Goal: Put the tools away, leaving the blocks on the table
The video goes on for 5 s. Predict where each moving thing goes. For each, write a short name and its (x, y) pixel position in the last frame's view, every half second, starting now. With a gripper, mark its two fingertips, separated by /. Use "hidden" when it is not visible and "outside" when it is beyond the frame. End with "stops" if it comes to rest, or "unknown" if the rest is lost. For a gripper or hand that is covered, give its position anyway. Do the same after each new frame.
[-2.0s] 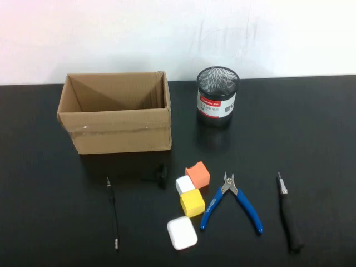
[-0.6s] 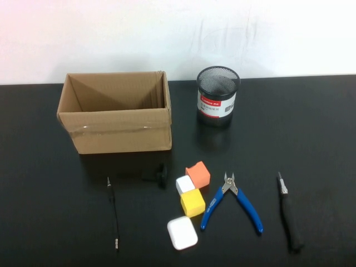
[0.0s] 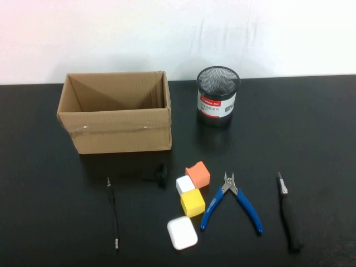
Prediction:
robot's right gripper: outside outside outside outside outside (292, 181)/(309, 178) (280, 192)/(296, 190) (288, 189)/(288, 189) (282, 196)/(299, 194) (286, 197)/(299, 196) (287, 207)/(296, 206)

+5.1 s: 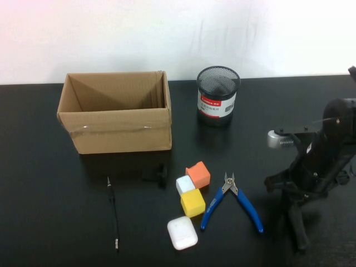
thick black screwdriver: (294, 213) (269, 136) (256, 91) (228, 79) (225, 43) (223, 40) (221, 79) (220, 80) stops
blue-handled pliers: (231, 202) (231, 202) (231, 202) (231, 202) (231, 202) (231, 202) (231, 202) (231, 202) (231, 202) (231, 202) (235, 194)
small white block: (185, 185) (185, 185) (185, 185) (185, 185) (185, 185) (185, 185) (185, 185) (185, 185) (185, 185) (185, 185) (177, 182)
robot's right gripper: (287, 205)/(294, 205) (260, 128)/(267, 127) (245, 79)/(251, 75) (223, 73)/(230, 68) (222, 35)/(229, 32) (218, 34)/(225, 32) (217, 49)/(230, 45) (242, 100)/(257, 96) (243, 195)/(256, 191) (240, 208)/(250, 205) (247, 204)/(250, 203)

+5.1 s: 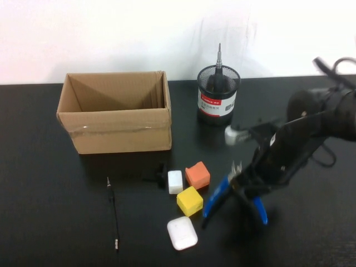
blue-handled pliers: (236, 192) (186, 116) (137, 40) (126, 67) (123, 111) stops
robot's right gripper: (250, 196)/(252, 195) (222, 91)/(225, 89) (155, 43)/(158, 40) (136, 70)/(139, 68) (133, 71)/(142, 64) (173, 6)/(173, 5) outside outside outside outside outside

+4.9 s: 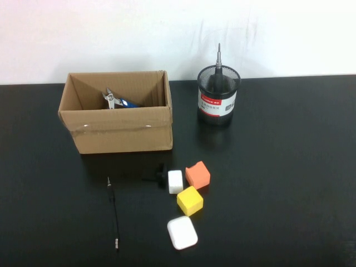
robot's left gripper: outside outside outside outside outside outside outside outside (17, 157)/(17, 157) (100, 179)/(100, 179) (97, 188)/(116, 185)

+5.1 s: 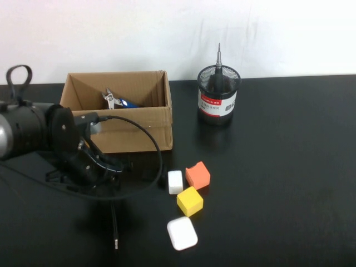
thin black screwdriver: (113, 212) (116, 207) (121, 154) (135, 83) (166, 74) (197, 65) (215, 65) (213, 77) (212, 85) stops
robot's left gripper: (99, 189)/(118, 186) (110, 189)/(113, 189) (128, 143)/(131, 143) (135, 7)/(138, 8) (195, 3)/(197, 4) (217, 16)/(220, 17) (215, 33)/(220, 35) (208, 29)/(218, 33) (158, 15)/(158, 15) (58, 118)/(59, 119) outside

